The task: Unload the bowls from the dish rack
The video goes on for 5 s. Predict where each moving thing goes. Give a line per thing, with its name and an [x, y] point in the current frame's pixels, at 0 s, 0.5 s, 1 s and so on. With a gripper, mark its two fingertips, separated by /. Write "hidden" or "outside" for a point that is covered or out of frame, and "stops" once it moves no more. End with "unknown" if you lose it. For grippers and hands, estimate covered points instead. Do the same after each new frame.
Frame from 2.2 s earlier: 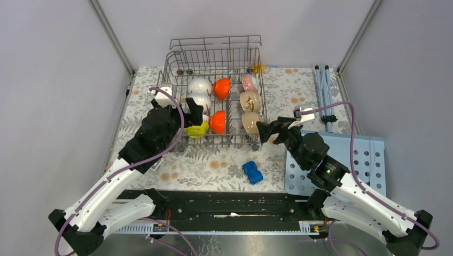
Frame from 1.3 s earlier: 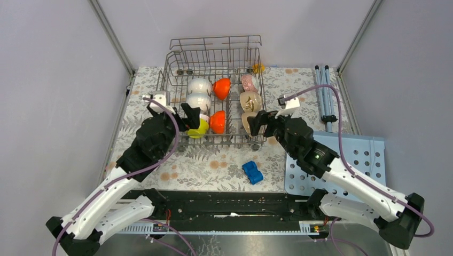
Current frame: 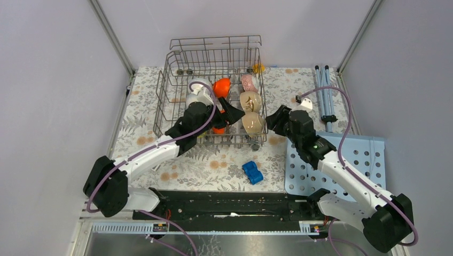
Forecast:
robot's left gripper: [233, 117]/[244, 113] [240, 122]/[249, 118] [242, 126]/[250, 122] [247, 124]/[252, 121] [249, 124]/[254, 121] [246, 125]/[253, 121] [248, 123]/[254, 119] [251, 121]/[255, 119] [254, 119]/[254, 119] stops
robot's right gripper: [267, 118]/[276, 121] [263, 120]/[270, 123] [261, 121]/[267, 123] [261, 122]/[266, 125] [262, 123]/[268, 126] [262, 123]/[269, 126] [262, 123]/[268, 125] [262, 125]/[266, 127] [261, 126]/[266, 128] [261, 125]/[274, 130] [267, 123]/[281, 127]

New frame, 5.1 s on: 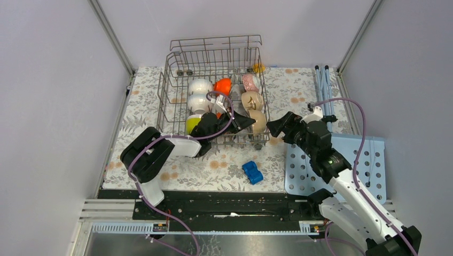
plain beige bowl: [257, 122] [257, 122] [254, 115] [251, 108] [231, 109] [213, 116] [209, 130] [214, 144] [224, 155] [224, 157] [224, 159]
robot's left gripper: [255, 120]/[255, 120] [254, 119]/[254, 119] [250, 113]/[250, 113] [248, 108]/[248, 108] [235, 104]/[235, 104] [210, 121]/[210, 121] [212, 142]/[212, 142] [216, 160]/[216, 160] [225, 173]/[225, 173] [224, 176]/[224, 176] [224, 178]/[224, 178]
robot's right gripper: [268, 123]/[282, 128] [269, 124]/[283, 128] [268, 123]/[282, 127] [270, 123]/[287, 127] [274, 121]/[288, 121] [260, 108]/[277, 108] [241, 113]/[260, 108] [241, 132]/[258, 124] [234, 146]/[247, 138] [235, 154]/[244, 147] [232, 153]/[239, 148]

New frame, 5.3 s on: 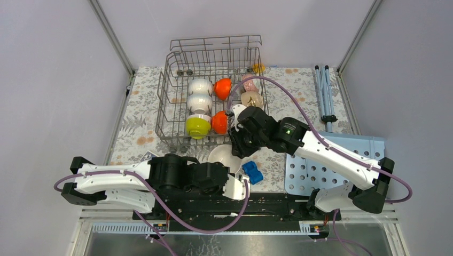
plain beige bowl: [224, 160] [230, 161] [238, 163] [241, 156] [239, 153] [239, 153] [238, 154] [238, 154] [206, 126] [168, 92] [144, 84]
robot's left gripper: [224, 178]/[224, 178] [225, 170]/[225, 182] [213, 146]/[227, 171] [216, 157]/[236, 155] [213, 157]/[233, 150] [219, 148]/[227, 145] [223, 151]/[229, 149] [225, 154]/[225, 154] [218, 144]/[218, 144] [163, 88]/[163, 88] [121, 101]/[121, 101]
robot's right gripper: [232, 153]/[237, 150] [236, 152]/[236, 152] [248, 153]/[248, 153] [254, 149]/[254, 149] [252, 147]/[252, 147] [252, 148]/[252, 148] [252, 148]/[252, 148] [250, 148]/[252, 148] [240, 148]/[260, 143] [248, 153]/[265, 144] [247, 165]/[262, 156]

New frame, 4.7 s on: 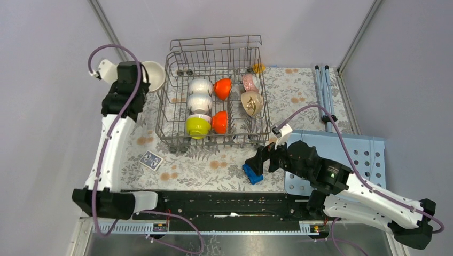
plain beige bowl: [151, 76] [143, 89] [142, 97] stops
robot's left gripper: [139, 87]/[139, 87] [123, 101]/[123, 100] [135, 105]/[135, 105] [137, 106]/[137, 106] [136, 107]/[136, 107] [135, 110]/[137, 105] [126, 107]/[133, 90] [132, 87]/[145, 68] [189, 84]/[207, 78] [216, 94]/[232, 92] [231, 98]/[244, 94]
robot's right gripper: [246, 161]/[262, 151] [247, 168]/[261, 161] [248, 166]/[263, 158] [248, 165]/[263, 158] [250, 166]/[265, 159] [251, 165]/[267, 158] [254, 166]/[270, 159] [254, 146]/[273, 140] [254, 105]/[275, 107] [260, 112]/[280, 114] [269, 104]/[285, 109]

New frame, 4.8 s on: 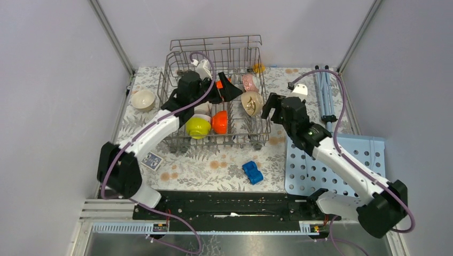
robot's left gripper: [228, 94]/[242, 91] [235, 95]/[246, 89] [234, 97]/[244, 91] [237, 102]/[245, 97] [238, 102]/[247, 97] [240, 99]/[251, 94] [240, 100]/[252, 94] [242, 103]/[253, 97] [245, 102]/[252, 98] [251, 100]/[255, 98] [253, 101]/[257, 99]
robot's right gripper: [264, 107]/[283, 110] [263, 107]/[276, 110] [264, 110]/[270, 112] [262, 111]/[268, 113] [261, 113]/[268, 115] [262, 112]/[268, 114] [261, 112]/[269, 114] stops

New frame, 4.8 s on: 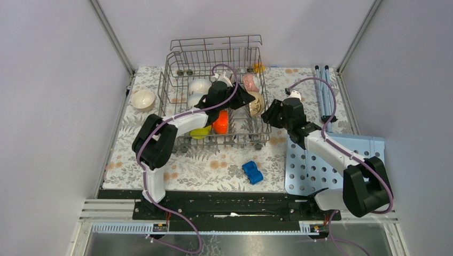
beige bowl with flower pattern: [256, 105] [256, 105] [257, 105] [257, 105] [257, 105] [254, 103] [251, 98] [247, 90] [239, 109] [231, 137] [226, 158]
robot's left gripper: [251, 100]/[255, 98] [254, 102]/[258, 100] [256, 102]/[257, 101] [256, 102]/[257, 102] [256, 102]/[257, 102] [253, 100]/[253, 99] [249, 93]/[250, 93] [247, 86]/[247, 86] [234, 106]/[235, 107] [232, 155]/[232, 156] [229, 175]/[229, 176]
robot's right gripper: [262, 115]/[269, 117] [263, 116]/[270, 119] [263, 116]/[270, 119] [264, 113]/[277, 118] [267, 113]/[278, 117] [268, 112]/[280, 116] [268, 114]/[282, 118] [269, 111]/[282, 116] [274, 113]/[286, 115] [269, 119]/[282, 118] [243, 136]/[257, 128]

